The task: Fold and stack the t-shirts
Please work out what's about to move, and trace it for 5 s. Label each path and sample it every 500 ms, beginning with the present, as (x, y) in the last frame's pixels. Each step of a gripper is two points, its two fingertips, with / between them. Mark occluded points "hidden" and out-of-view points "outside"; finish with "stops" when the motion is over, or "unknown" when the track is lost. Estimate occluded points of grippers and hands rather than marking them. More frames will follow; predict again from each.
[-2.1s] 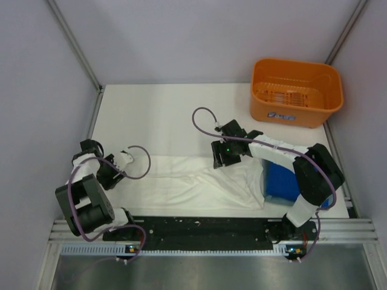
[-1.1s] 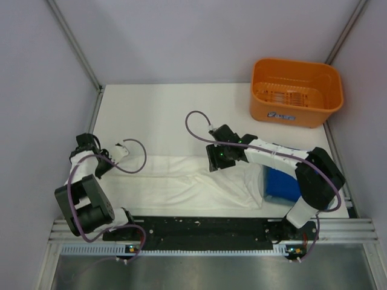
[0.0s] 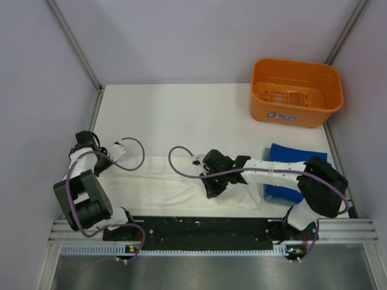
white floral t-shirt: (183, 184) (181, 184) (180, 184) (180, 182) (177, 175) (174, 171) (172, 166) (168, 159) (165, 157) (165, 155) (177, 154)
robot's left gripper: (99, 172)/(99, 172) (97, 173)/(97, 173) (92, 164)/(102, 177) (119, 152)/(123, 156) (113, 161)/(113, 161) (103, 157)/(107, 159) (99, 182)/(100, 182) (109, 191)/(114, 196) (102, 175)/(107, 178) (105, 178)/(108, 181) (121, 193)/(124, 197)
robot's right gripper: (208, 196)/(208, 196) (199, 203)/(201, 199) (231, 171)/(238, 170) (241, 159)/(243, 159) (242, 140)/(243, 140) (232, 138)/(241, 136) (236, 177)/(237, 177) (227, 127)/(229, 127) (226, 129)/(233, 127) (215, 118)/(217, 118) (222, 107)/(228, 108)

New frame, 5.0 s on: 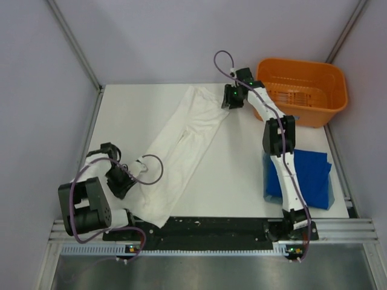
white floral t-shirt: (178, 153) (177, 153) (177, 153) (177, 153) (180, 153) (181, 153) (181, 153) (183, 149) (188, 141) (189, 135) (189, 134)
robot's left gripper: (120, 194)/(123, 198) (108, 176)/(115, 184) (115, 175)/(122, 185) (117, 178)/(123, 187) (122, 181)/(122, 198) (137, 191)/(131, 208) (138, 194)/(132, 209) (134, 205)/(134, 205) (146, 165)/(146, 165) (164, 134)/(164, 134) (167, 132)/(167, 133)
robot's right gripper: (221, 108)/(228, 108) (184, 141)/(191, 124) (171, 223)/(161, 209) (164, 224)/(157, 215) (171, 220)/(171, 220) (179, 217)/(179, 217) (172, 209)/(172, 209) (172, 208)/(172, 207) (184, 172)/(184, 171) (197, 139)/(197, 139) (204, 137)/(204, 137)

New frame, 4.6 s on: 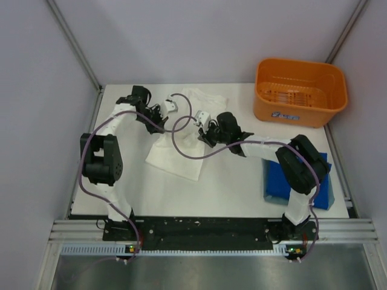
white floral t-shirt: (189, 134) (189, 134) (191, 133) (191, 133) (191, 133) (191, 135) (195, 152) (195, 167) (196, 161) (198, 153) (200, 152)
robot's left gripper: (164, 132)/(164, 132) (167, 131)/(168, 134) (159, 103)/(164, 107) (161, 158)/(160, 168) (160, 158)/(158, 169) (159, 165)/(159, 165) (154, 189)/(154, 189) (160, 165)/(160, 165) (173, 129)/(173, 129) (174, 127)/(176, 129) (165, 119)/(169, 122)
robot's right gripper: (199, 137)/(199, 137) (207, 138)/(207, 138) (215, 133)/(222, 130) (201, 176)/(202, 163) (201, 179)/(200, 169) (204, 173)/(204, 172) (209, 193)/(209, 193) (221, 164)/(221, 163) (226, 137)/(226, 137) (226, 133)/(227, 132) (227, 130)/(243, 126)

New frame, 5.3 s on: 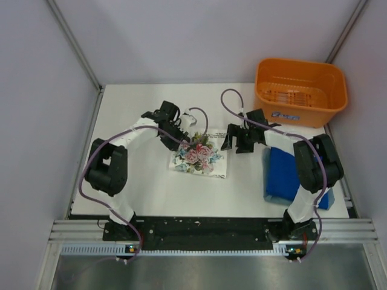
white floral t-shirt: (200, 152) (200, 153) (206, 154) (232, 165) (260, 169) (276, 160) (280, 166) (281, 168) stops
robot's left gripper: (174, 147)/(177, 150) (173, 154)/(175, 157) (168, 151)/(175, 158) (162, 144)/(170, 152) (162, 144)/(169, 152) (162, 143)/(169, 152) (162, 144)/(169, 152) (164, 145)/(171, 153) (216, 146)/(219, 155) (247, 171)/(244, 187) (250, 163)/(247, 178)
robot's right gripper: (221, 149)/(235, 152) (214, 147)/(220, 151) (221, 151)/(221, 151) (245, 156)/(245, 156) (271, 153)/(272, 153) (286, 143)/(286, 143) (299, 162)/(300, 161) (301, 168)/(317, 159) (320, 142)/(341, 151) (310, 154)/(317, 159) (312, 150)/(317, 154)

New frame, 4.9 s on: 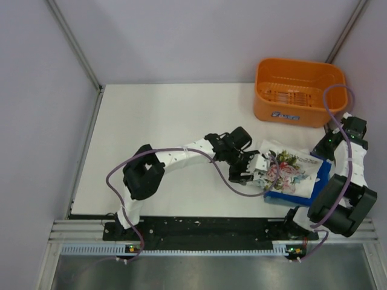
robot's left gripper: (249, 170)/(245, 184) (268, 135)/(273, 144) (270, 144)/(275, 148) (262, 148)/(268, 153) (260, 148)/(265, 152) (262, 147)/(262, 147) (257, 142)/(258, 143) (249, 145)/(255, 148) (248, 155)/(253, 157) (251, 158)/(255, 160) (250, 159)/(255, 161)
robot's right gripper: (313, 152)/(314, 153) (322, 151)/(334, 163) (315, 164)/(318, 167) (313, 157)/(313, 157) (311, 153)/(311, 153) (308, 148)/(308, 148) (302, 145)/(311, 151) (302, 152)/(319, 166) (295, 161)/(302, 168) (292, 160)/(298, 167) (295, 163)/(296, 163)

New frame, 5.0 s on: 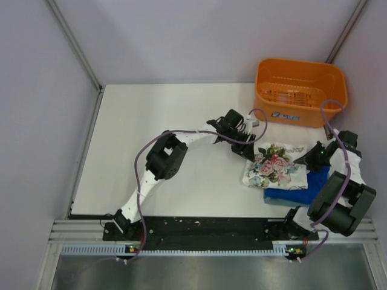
white floral t-shirt: (277, 166) (277, 166) (277, 166) (277, 166) (277, 166) (277, 166) (277, 166) (285, 161) (294, 155) (301, 146) (305, 146)
folded blue t-shirt stack: (298, 176) (298, 176) (298, 176) (298, 176) (298, 176) (298, 176) (299, 176) (302, 176) (305, 176) stops
robot's left gripper: (250, 159)/(255, 161) (258, 162)/(256, 175) (250, 177)/(248, 194) (255, 177)/(254, 194) (258, 178)/(257, 193) (258, 178)/(257, 192) (259, 182)/(259, 186) (267, 180)/(267, 180) (274, 167)/(274, 167) (280, 149)/(280, 149) (288, 141)/(288, 141)
robot's right gripper: (295, 163)/(296, 163) (298, 157)/(308, 168) (297, 162)/(304, 180) (297, 172)/(301, 191) (289, 183)/(292, 198) (293, 177)/(296, 191) (298, 185)/(299, 189) (310, 172)/(310, 173) (320, 157)/(320, 158) (327, 146)/(328, 147) (338, 146)/(339, 146)

